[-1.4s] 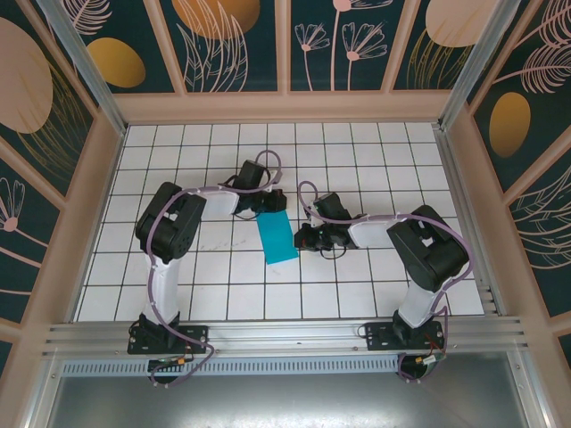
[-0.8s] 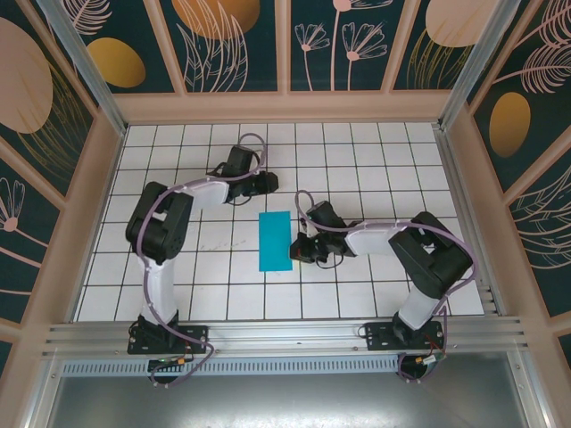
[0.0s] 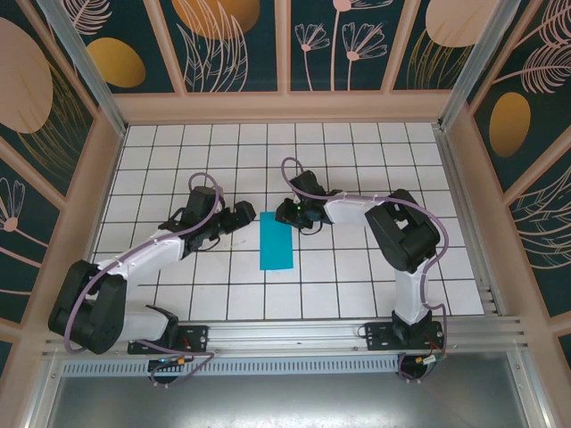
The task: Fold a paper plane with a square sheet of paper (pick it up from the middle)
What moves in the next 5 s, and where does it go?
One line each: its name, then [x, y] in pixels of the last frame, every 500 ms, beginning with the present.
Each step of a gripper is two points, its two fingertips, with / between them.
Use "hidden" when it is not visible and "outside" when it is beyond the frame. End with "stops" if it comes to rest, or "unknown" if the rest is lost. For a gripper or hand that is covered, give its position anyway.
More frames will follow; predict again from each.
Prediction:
robot's left gripper: [227, 224]/[251, 213] [239, 250]/[260, 237] [254, 259]/[268, 250] [258, 262]/[272, 253] [262, 262]/[274, 255] [265, 259]/[278, 251] [264, 262]/[277, 252] [267, 256]/[277, 248] [269, 255]/[275, 250] stops
robot's right gripper: [279, 218]/[286, 221] [286, 216]/[292, 219] [286, 216]/[292, 219] [286, 217]/[292, 220] [287, 217]/[292, 220] [287, 217]/[292, 220] [287, 217]/[292, 220] [288, 218]/[292, 219] [287, 217]/[288, 217] [289, 236]/[290, 236] [286, 233]/[286, 233]

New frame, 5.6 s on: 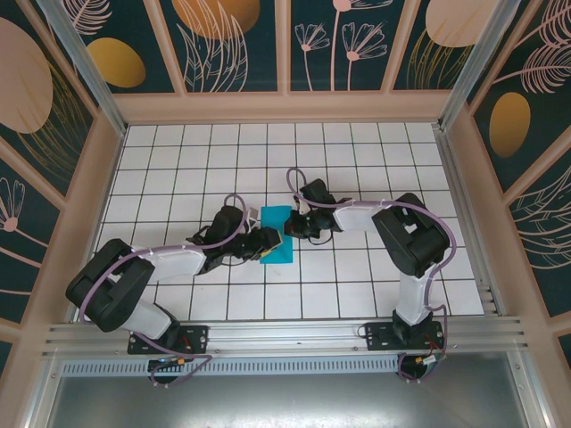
robot's left gripper: [275, 246]/[282, 240] [278, 243]/[284, 238] [278, 240]/[281, 238] [279, 241]/[281, 239] [279, 241]/[281, 240] [281, 240]/[283, 239] [284, 239]/[286, 238] [285, 243]/[286, 242] stops

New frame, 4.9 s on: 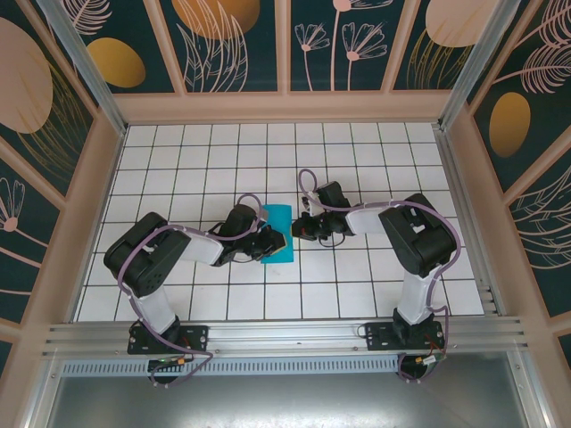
robot's right gripper: [291, 233]/[292, 233] [291, 233]/[291, 233] [291, 233]/[291, 233] [291, 233]/[291, 233] [292, 227]/[297, 228] [291, 231]/[291, 231] [290, 232]/[290, 232] [290, 232]/[290, 232] [289, 227]/[290, 227] [283, 243]/[284, 243] [283, 246]/[284, 246]

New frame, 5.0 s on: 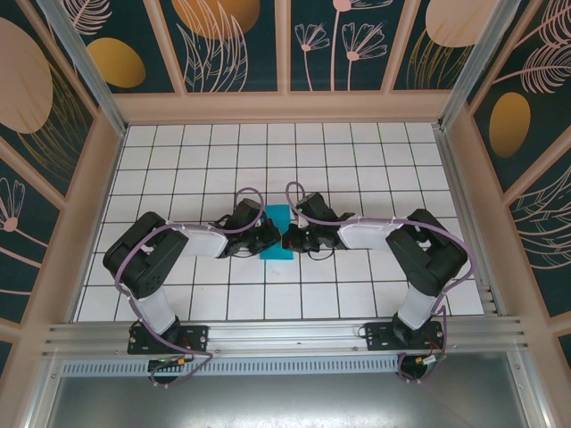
robot's left gripper: [279, 238]/[279, 238] [278, 238]/[279, 238] [278, 238]/[279, 238] [279, 239]/[279, 238] [279, 239]/[280, 239] [277, 242]/[278, 241] [273, 235]/[273, 235] [260, 226]/[261, 226] [255, 218]/[256, 218] [265, 233]/[265, 233] [265, 233]/[266, 233]
robot's right gripper: [283, 246]/[284, 246] [285, 251]/[285, 251] [288, 255]/[289, 255] [291, 256]/[292, 256] [287, 253]/[287, 253] [286, 252]/[286, 252] [285, 252]/[286, 252] [285, 251]/[285, 251] [285, 250]/[285, 250] [282, 249]/[283, 249] [273, 239]/[274, 239]

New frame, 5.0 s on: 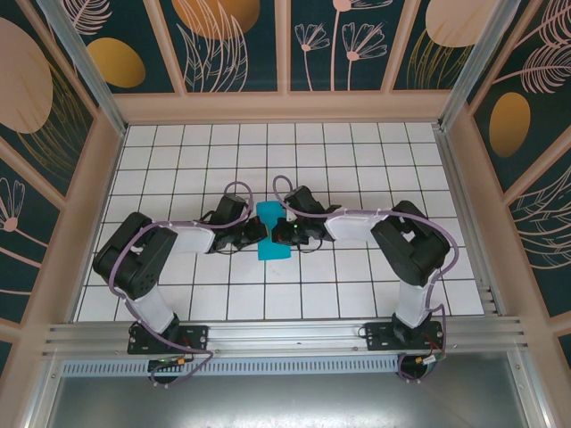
blue folded paper: [273, 230] [273, 230] [273, 230] [273, 230] [273, 230] [273, 230] [272, 229] [273, 229] [273, 228] [274, 227] [259, 201]
robot's left gripper: [265, 233]/[266, 233] [264, 233]/[265, 233] [264, 233]/[266, 232] [246, 216]/[268, 205] [244, 228]/[265, 215] [250, 228]/[270, 216] [257, 235]/[275, 224] [265, 231]/[277, 224] [270, 232]/[276, 228] [275, 225]/[276, 224] [260, 200]/[261, 200]
robot's right gripper: [274, 239]/[274, 239] [279, 246]/[279, 246] [296, 252]/[297, 252] [294, 215]/[304, 217] [284, 224]/[290, 225] [282, 226]/[283, 227] [285, 224]/[285, 225] [287, 225]/[287, 225] [286, 225]/[289, 225] [297, 201]/[310, 206] [316, 191]/[337, 197]

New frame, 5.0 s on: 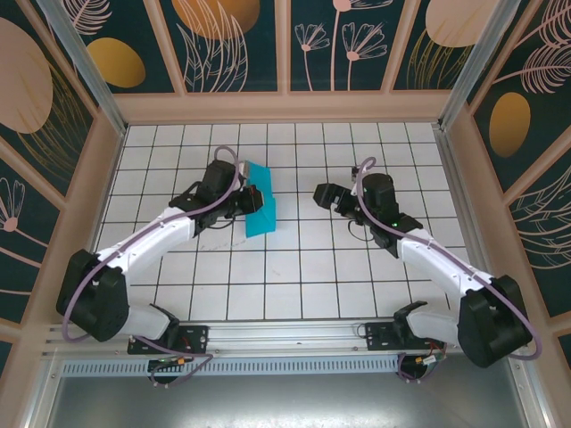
blue folded paper: [259, 201] [223, 201] [212, 203] [239, 203] [250, 209] [250, 209] [254, 212] [280, 226] [286, 229] [288, 231] [290, 232]
robot's left gripper: [260, 199]/[260, 199] [224, 193]/[225, 193] [227, 210]/[227, 211] [246, 211]/[255, 213] [259, 181]/[282, 178] [240, 206]/[253, 202] [241, 215]/[254, 208] [277, 231]/[287, 223] [269, 217]/[277, 212] [266, 220]/[274, 216] [276, 223]/[282, 220]
robot's right gripper: [316, 190]/[337, 197] [326, 193]/[348, 202] [330, 194]/[353, 204] [330, 198]/[352, 207] [325, 199]/[347, 209] [316, 203]/[338, 213] [314, 206]/[335, 215] [303, 216]/[317, 222] [287, 237]/[289, 237] [292, 245]/[295, 245] [297, 241]/[305, 239]

